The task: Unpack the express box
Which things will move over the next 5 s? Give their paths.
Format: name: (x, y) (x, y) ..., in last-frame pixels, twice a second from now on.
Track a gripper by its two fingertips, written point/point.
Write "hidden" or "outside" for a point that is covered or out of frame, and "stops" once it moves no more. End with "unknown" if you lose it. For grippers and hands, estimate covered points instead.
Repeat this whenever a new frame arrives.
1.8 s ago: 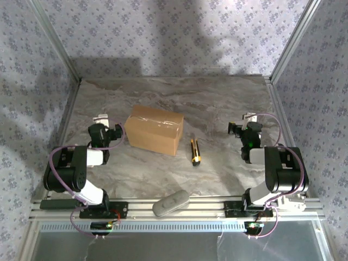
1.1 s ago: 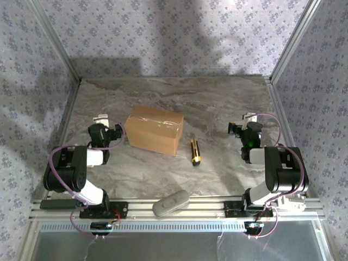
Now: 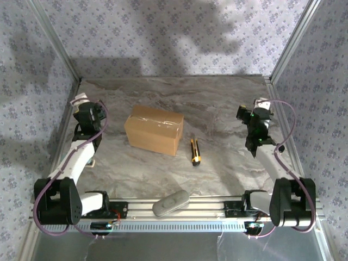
yellow and black utility knife: (195, 151) (195, 151) (195, 151) (195, 151) (195, 151) (195, 151) (197, 147) (194, 136) (187, 122) (181, 113) (177, 112)
robot's left gripper: (83, 110)/(97, 103) (94, 113)/(107, 106) (105, 118)/(118, 112) (108, 118)/(120, 112) (108, 116)/(121, 111) (108, 116)/(121, 111) (109, 115)/(121, 110) (128, 112)/(139, 109) (157, 111)/(165, 110) (171, 104)/(178, 103) (174, 104)/(179, 102)
robot's right gripper: (244, 107)/(263, 112) (221, 122)/(239, 123) (201, 144)/(216, 143) (195, 157)/(206, 155) (189, 153)/(200, 152) (191, 154)/(199, 153) (196, 153)/(201, 153) (197, 135)/(203, 134) (189, 119)/(194, 118) (180, 120)/(186, 118) (177, 117)/(183, 115)

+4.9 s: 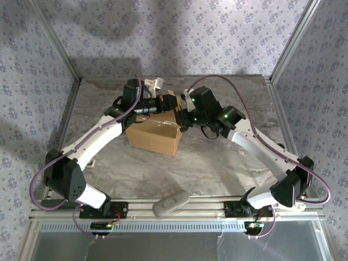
yellow and black utility knife: (177, 112) (176, 111) (175, 111) (175, 109) (175, 108) (176, 107) (176, 105) stops
robot's left gripper: (173, 104)/(179, 102) (176, 103)/(180, 102) (178, 103)/(180, 102) (179, 102)/(180, 101) (175, 99)/(176, 98) stops
robot's right gripper: (177, 117)/(183, 116) (176, 117)/(182, 115) (175, 116)/(181, 114) (174, 116)/(181, 113) (176, 117)/(189, 114) (176, 115)/(189, 113) (175, 112)/(186, 111) (173, 111)/(184, 109) stops

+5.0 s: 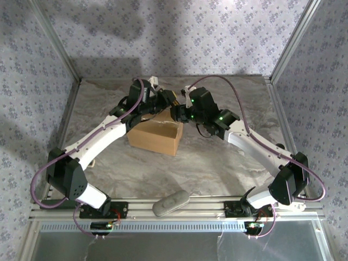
yellow and black utility knife: (176, 104) (176, 103) (177, 102) (179, 102) (191, 101) (203, 100) (197, 101) (190, 104) (183, 108) (183, 112) (191, 116)
robot's left gripper: (174, 98)/(175, 96) (173, 98)/(175, 97) (173, 98)/(175, 96) (170, 97)/(177, 91) (159, 100)/(165, 93) (139, 130)/(143, 128) (139, 147)/(142, 146) (139, 145)/(140, 144) (136, 138)/(137, 137) (135, 135)/(136, 134) (133, 134)/(134, 133)
robot's right gripper: (173, 110)/(183, 108) (173, 111)/(181, 109) (173, 111)/(180, 109) (178, 111)/(185, 110) (187, 108)/(194, 108) (200, 104)/(207, 105) (195, 106)/(202, 106) (184, 109)/(191, 109) (181, 111)/(187, 111) (181, 115)/(187, 116) (186, 115)/(193, 115)

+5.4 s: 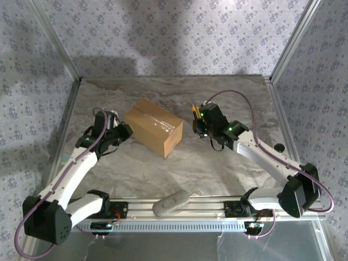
yellow and black utility knife: (198, 120) (196, 132) (195, 140) (193, 145) (192, 147) (191, 146) (191, 145) stops
robot's left gripper: (129, 131)/(131, 130) (129, 113)/(132, 112) (138, 102)/(140, 101) (142, 101)/(145, 99) stops
robot's right gripper: (196, 124)/(203, 124) (196, 137)/(203, 136) (196, 146)/(203, 144) (194, 152)/(201, 150) (193, 154)/(200, 152) (193, 153)/(200, 151) (192, 151)/(199, 149) stops

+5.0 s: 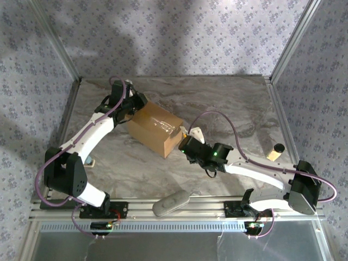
yellow and black utility knife: (189, 144) (189, 143) (188, 143) (188, 142) (187, 142) (186, 141) (185, 141) (185, 140) (184, 139) (185, 138) (186, 137)
robot's left gripper: (143, 101)/(145, 100) (143, 101)/(145, 100) (143, 101)/(145, 99) (143, 101)/(145, 100) (125, 97)/(128, 95) (122, 101)/(129, 97) (126, 103)/(133, 99) (127, 103)/(133, 99) (127, 103)/(134, 99) (128, 102)/(134, 99) (130, 101)/(136, 98)

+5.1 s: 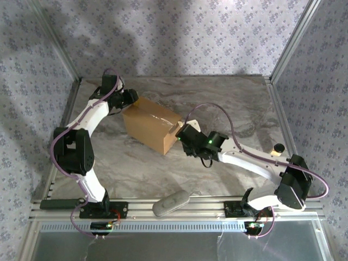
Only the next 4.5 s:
taped cardboard box: (152, 125) (152, 125) (152, 124) (152, 123) (152, 123) (153, 122) (154, 122) (155, 122) (156, 121) (155, 118)
robot's left gripper: (130, 101)/(137, 97) (131, 100)/(138, 97) (133, 98)/(139, 95) (135, 97)/(141, 94) (137, 96)/(143, 93) (139, 96)/(145, 93) (141, 96)/(147, 93) (141, 96)/(147, 93) (143, 94)/(150, 91) (142, 92)/(150, 88)

